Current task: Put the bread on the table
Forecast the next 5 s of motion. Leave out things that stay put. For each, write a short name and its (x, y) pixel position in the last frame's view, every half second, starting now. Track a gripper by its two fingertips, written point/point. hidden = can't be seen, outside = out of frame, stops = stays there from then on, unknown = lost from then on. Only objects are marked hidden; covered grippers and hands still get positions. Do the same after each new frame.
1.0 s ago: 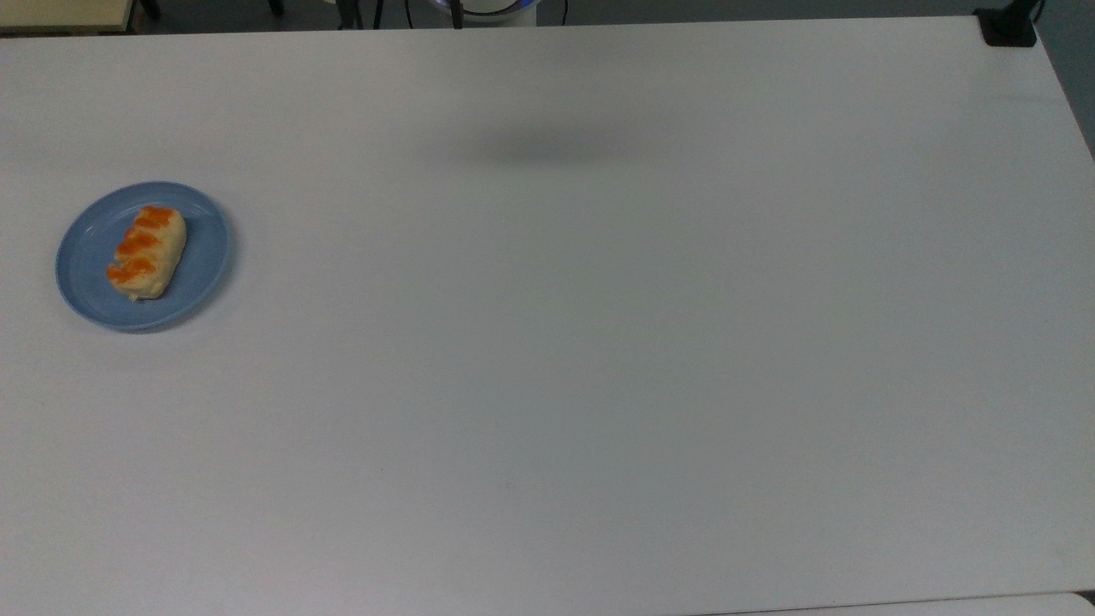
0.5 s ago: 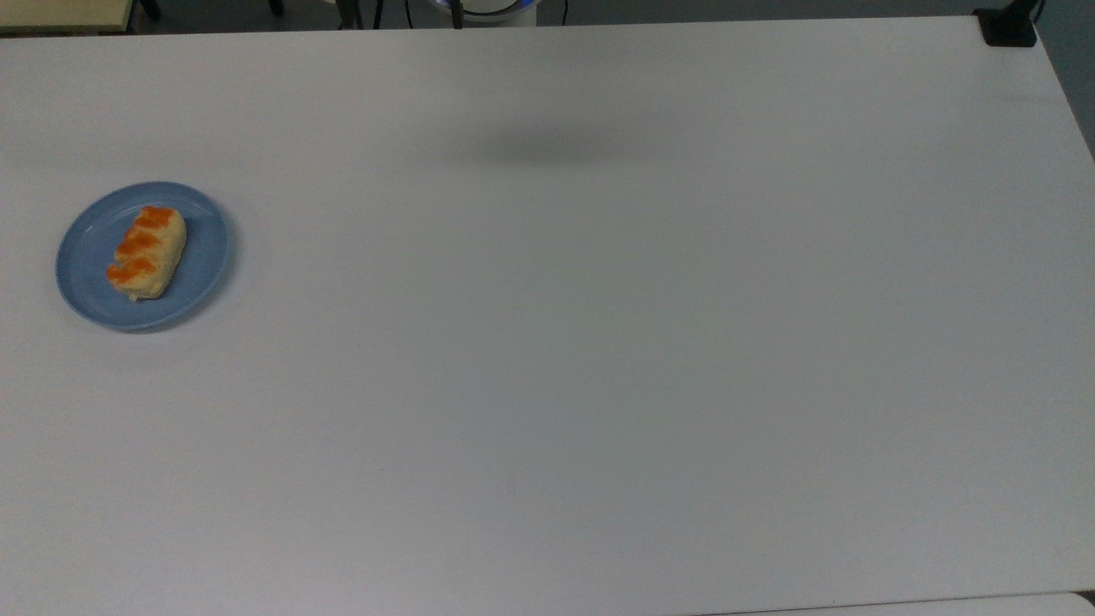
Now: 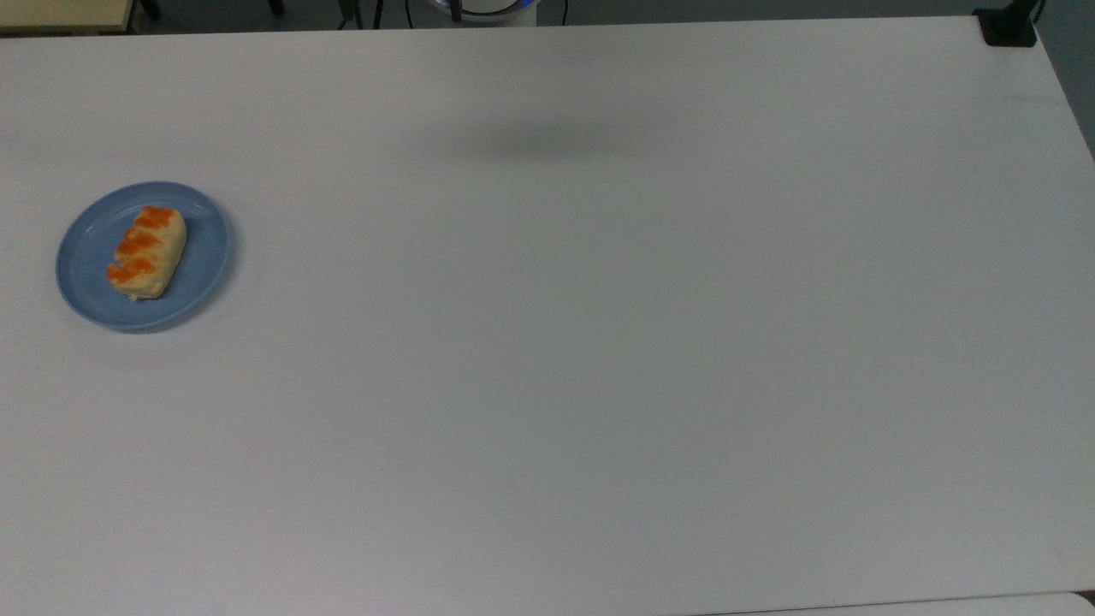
golden bread with orange top: (147, 253) (147, 253) (147, 253) (147, 253) (147, 253) (147, 253) (137, 254) (254, 300) (366, 323) (386, 341) (380, 342)
gripper: (351, 13)/(450, 13) (297, 2)/(396, 9) (134, 43)/(234, 46) (56, 134)/(149, 143) (80, 222)/(156, 237) (109, 246)/(172, 261) (122, 253)/(147, 260) (239, 298)/(275, 303) (345, 326)/(382, 325) (365, 334)/(429, 329) (352, 326)/(430, 321)

